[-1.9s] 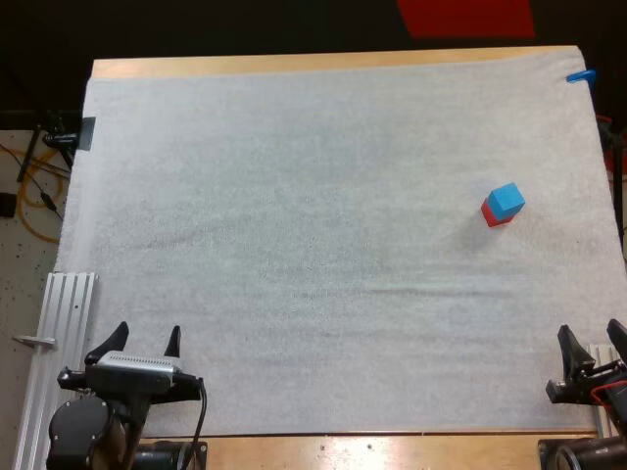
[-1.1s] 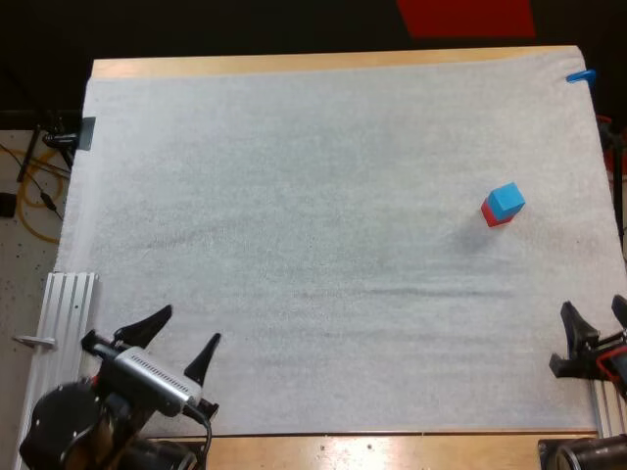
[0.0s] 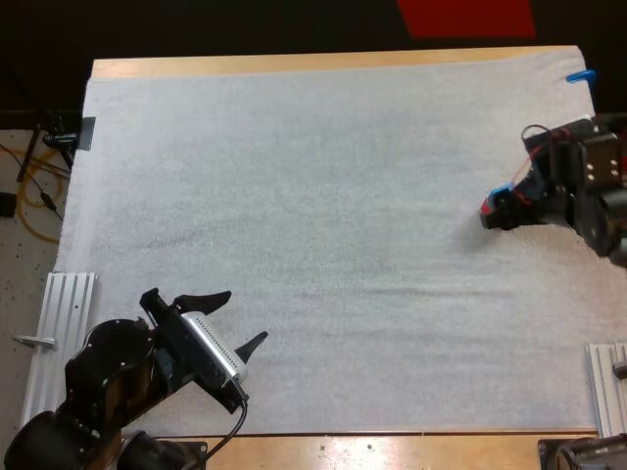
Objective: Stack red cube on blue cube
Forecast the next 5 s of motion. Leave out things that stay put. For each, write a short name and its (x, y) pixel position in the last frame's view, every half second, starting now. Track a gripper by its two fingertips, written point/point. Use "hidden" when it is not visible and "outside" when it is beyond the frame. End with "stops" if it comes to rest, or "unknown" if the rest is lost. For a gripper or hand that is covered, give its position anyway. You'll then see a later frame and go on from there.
blue cube: (506, 201) hidden hidden (497, 200) (477, 199) (456, 197) (441, 209) (427, 225) (419, 234) stops
robot's right gripper: (496, 203)/(533, 175) (495, 198)/(529, 170) (495, 208)/(528, 181) (498, 211)/(519, 193) (507, 191)/(531, 173) (455, 204)/(479, 187) (416, 226)/(437, 209) (410, 238)/(439, 214) (436, 209)/(472, 184) (486, 196)/(526, 176) (481, 211)/(518, 192)

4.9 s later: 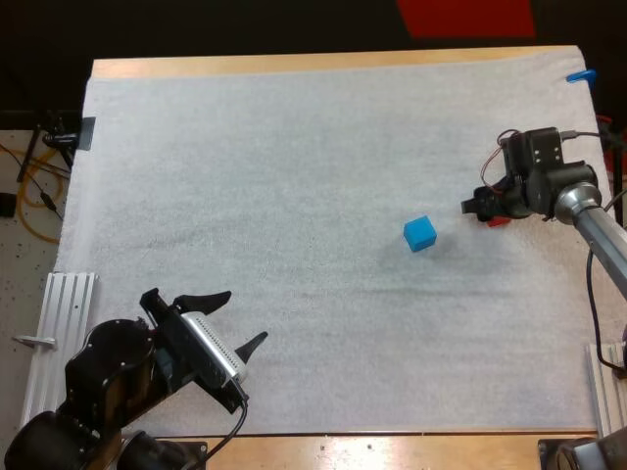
red cube: (498, 210) (473, 213) (448, 216) (426, 220) (419, 224) stops
robot's left gripper: (228, 301)/(263, 334) (228, 301)/(263, 334) (228, 301)/(263, 334) (228, 301)/(263, 334) (228, 301)/(263, 334) (228, 301)/(263, 334) (228, 301)/(263, 334) (206, 225)/(250, 248) (146, 184)/(193, 192) (135, 196)/(185, 206) (119, 269)/(172, 282)
robot's right gripper: (483, 208)/(521, 189) (486, 212)/(509, 200) (467, 203)/(490, 188) (415, 227)/(437, 210) (412, 229)/(433, 213) (410, 230)/(432, 213) (405, 225)/(435, 203) (409, 181)/(441, 153) (506, 139)/(550, 119) (584, 151)/outside (613, 235)/outside

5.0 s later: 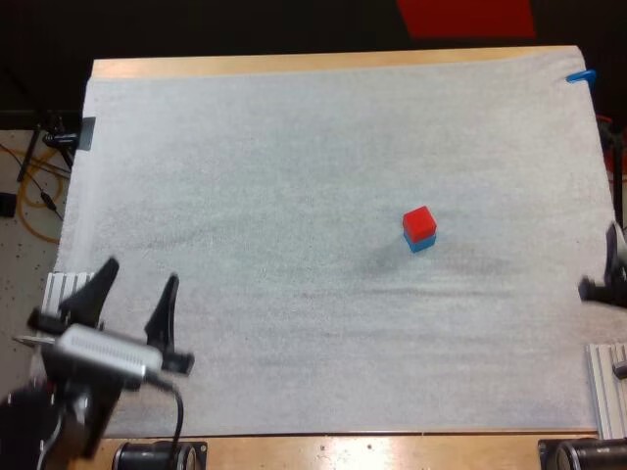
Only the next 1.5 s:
robot's left gripper: (119, 269)/(172, 282) (130, 349)/(180, 362) (146, 340)/(193, 351) (157, 329)/(202, 339)
robot's right gripper: (613, 235)/outside (617, 330)/outside (598, 331)/outside (581, 328)/outside

